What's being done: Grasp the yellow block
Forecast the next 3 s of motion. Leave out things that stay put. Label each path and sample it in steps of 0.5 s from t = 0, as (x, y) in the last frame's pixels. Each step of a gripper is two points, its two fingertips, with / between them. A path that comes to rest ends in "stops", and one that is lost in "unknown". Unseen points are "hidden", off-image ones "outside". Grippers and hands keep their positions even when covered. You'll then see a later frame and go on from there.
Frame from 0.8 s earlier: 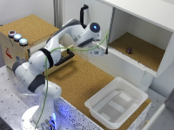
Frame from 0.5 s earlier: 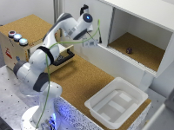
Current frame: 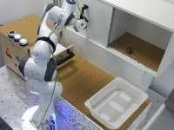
gripper: (65, 28)/(59, 34) (64, 30)/(56, 35) (63, 33)/(55, 38) (62, 33)/(55, 39) (58, 41)/(51, 44) (54, 43)/(46, 47) (55, 46)/(46, 49)

